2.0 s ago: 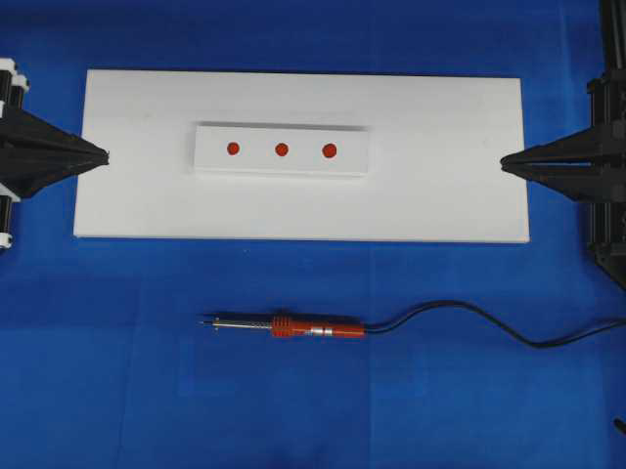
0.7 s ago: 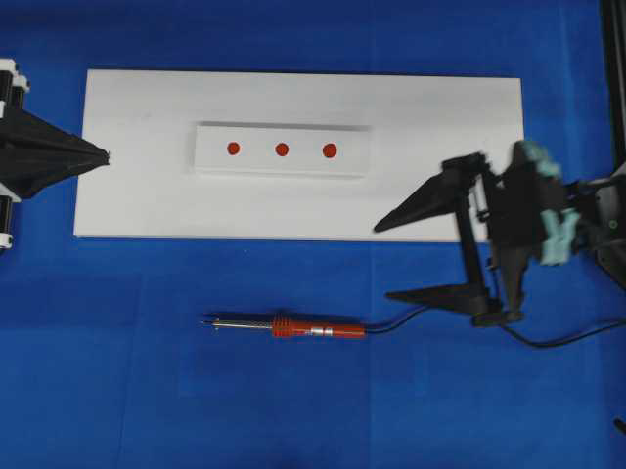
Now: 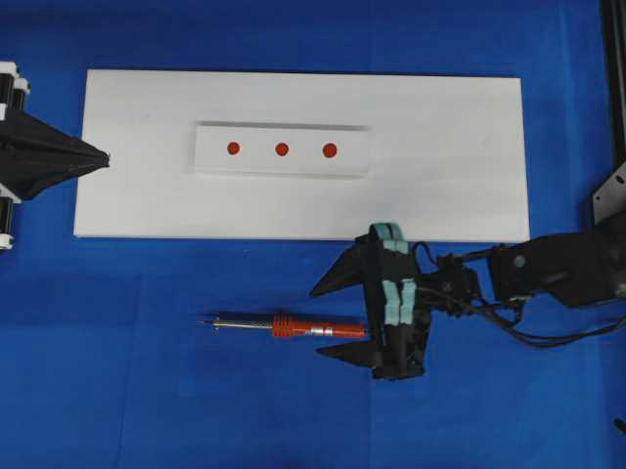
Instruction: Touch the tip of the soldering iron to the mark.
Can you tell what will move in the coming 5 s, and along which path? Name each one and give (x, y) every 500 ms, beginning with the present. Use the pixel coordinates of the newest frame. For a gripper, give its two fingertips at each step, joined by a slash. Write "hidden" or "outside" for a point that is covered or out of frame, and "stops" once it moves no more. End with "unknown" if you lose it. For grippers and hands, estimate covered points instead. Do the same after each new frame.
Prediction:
red-handled soldering iron: (285, 326) (285, 326) (285, 326) (287, 321) (297, 311) (307, 296) (308, 257) (311, 152) (318, 103) (347, 117) (357, 122)
robot's right gripper: (319, 356)/(318, 292) (298, 364)/(303, 305) (301, 339)/(302, 325) (301, 334)/(302, 326) (314, 316)/(314, 307) (324, 314)/(324, 304) (325, 267)/(325, 258) (325, 154)/(327, 144) (328, 115)/(329, 106) (358, 130)/(359, 121) (357, 130)/(358, 121)

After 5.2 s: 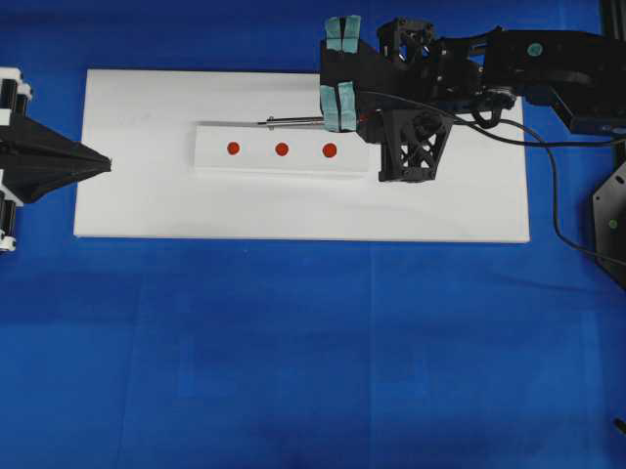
red-handled soldering iron: (356, 121) (355, 121) (338, 130) (324, 140) (313, 149) (313, 149) (314, 148) (314, 148) (315, 141) (318, 125) (327, 112)
robot's right gripper: (356, 130)/(357, 121) (354, 130)/(355, 121) (346, 140)/(347, 131) (325, 151)/(326, 143) (323, 157)/(324, 149) (323, 154)/(324, 146) (324, 154)/(325, 146) (324, 154)/(325, 146) (322, 151)/(323, 143) (326, 122)/(327, 113) (328, 119)/(329, 110)

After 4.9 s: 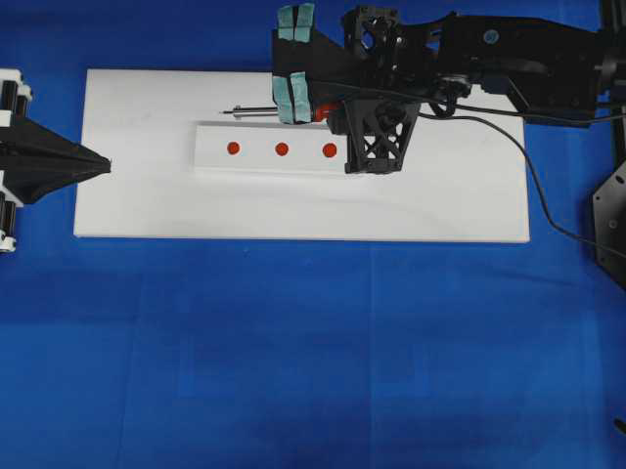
red-handled soldering iron: (320, 111) (357, 116) (387, 119) (387, 119) (383, 123) (368, 139) (362, 146) (361, 147) (361, 148) (359, 142) (357, 132)
robot's right gripper: (327, 119)/(328, 110) (374, 128)/(375, 119) (393, 129)/(395, 120) (394, 129)/(395, 120) (392, 132)/(393, 123) (379, 147)/(380, 139) (374, 153)/(375, 145) (375, 154)/(376, 146) (375, 155)/(376, 147) (375, 155)/(376, 147) (371, 142)/(372, 134)

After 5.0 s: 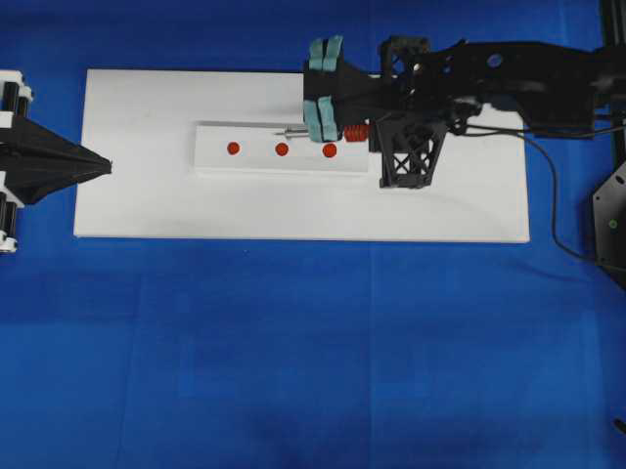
red-handled soldering iron: (357, 132) (371, 125) (393, 121) (441, 126) (442, 127) (437, 130) (421, 137) (409, 145) stops
robot's right gripper: (371, 142)/(372, 133) (377, 124)/(378, 115) (403, 129)/(404, 120) (450, 136)/(451, 127) (449, 138)/(450, 129) (446, 138)/(448, 129) (433, 147)/(434, 138) (420, 153)/(421, 145) stops

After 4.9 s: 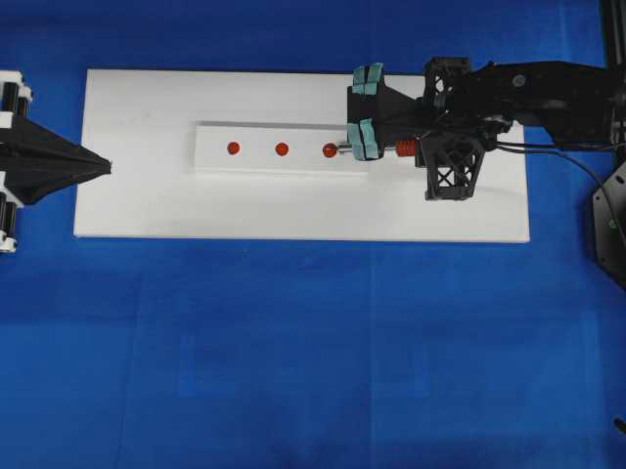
red-handled soldering iron: (407, 149) (407, 148) (415, 123) (421, 114) (425, 163) (427, 251) (412, 276) (358, 286) (302, 298) (284, 325) (284, 334)
robot's right gripper: (422, 155)/(423, 148) (422, 155)/(423, 147) (426, 124)/(427, 115) (428, 120)/(429, 111) (432, 165)/(434, 156) (438, 267)/(440, 258) (440, 303)/(441, 293) (372, 296)/(374, 286) (313, 302)/(315, 293) (298, 333)/(299, 325) (296, 343)/(297, 334)

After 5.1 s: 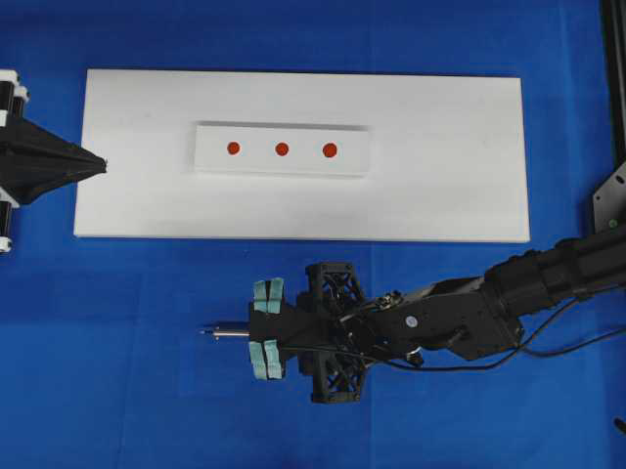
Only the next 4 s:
robot's right gripper: (296, 351)/(298, 327) (296, 368)/(303, 306) (312, 349)/(321, 279) (298, 255)/(312, 188) (317, 212)/(334, 145) (427, 198)/(441, 126) (512, 196)/(522, 127) (516, 203)/(523, 136) (516, 202)/(524, 135)

